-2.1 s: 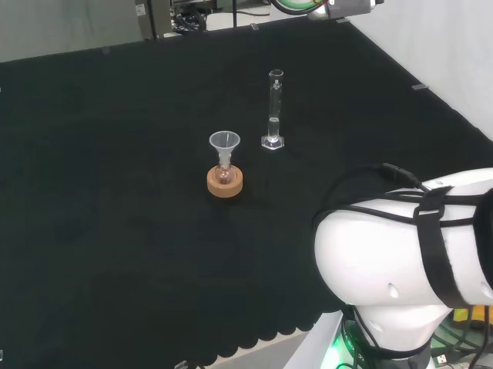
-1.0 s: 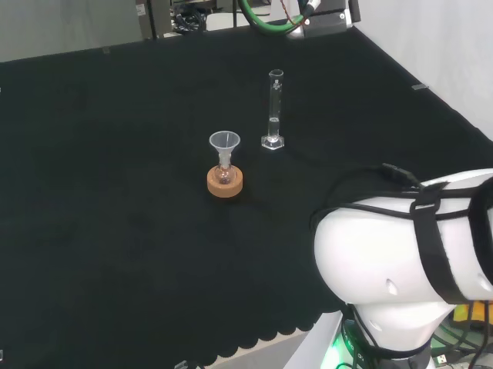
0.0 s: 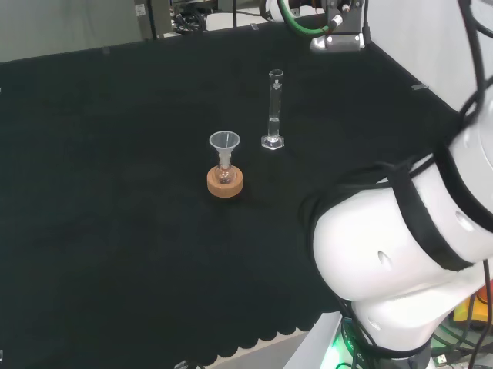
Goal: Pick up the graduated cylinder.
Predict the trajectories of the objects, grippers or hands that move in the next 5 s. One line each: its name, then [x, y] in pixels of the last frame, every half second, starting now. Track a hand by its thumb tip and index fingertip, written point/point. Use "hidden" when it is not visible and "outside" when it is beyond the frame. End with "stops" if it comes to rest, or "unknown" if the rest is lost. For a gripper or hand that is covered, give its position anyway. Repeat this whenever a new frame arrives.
black and white robot hand: outside outside outside outside [278, 62]/[287, 38] [284, 71]/[290, 46] [290, 87]/[294, 61] [287, 101]/[290, 73] [280, 111]/[279, 81] [276, 116]/[276, 87] [274, 117]/[273, 88]

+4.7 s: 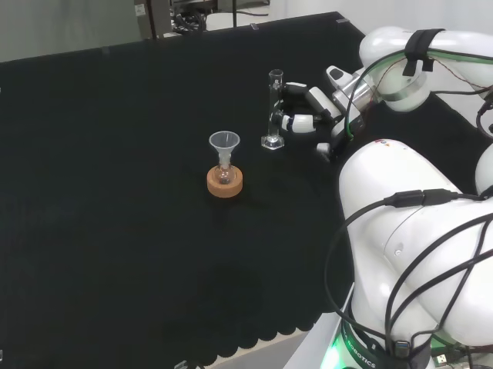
glass graduated cylinder: [274, 111] [274, 111] [274, 111] [274, 111] [274, 111] [274, 111] [274, 111] [275, 110] [277, 106] [280, 101] [282, 98]
black and white robot hand: [275, 117]/[275, 88] [273, 117]/[271, 88] [271, 117]/[268, 89] [270, 117]/[266, 90] [270, 115]/[267, 91] [269, 115]/[266, 91] [269, 115]/[265, 94] [270, 113]/[265, 96] [272, 109]/[266, 93] [274, 103]/[269, 90] [274, 101]/[271, 90]

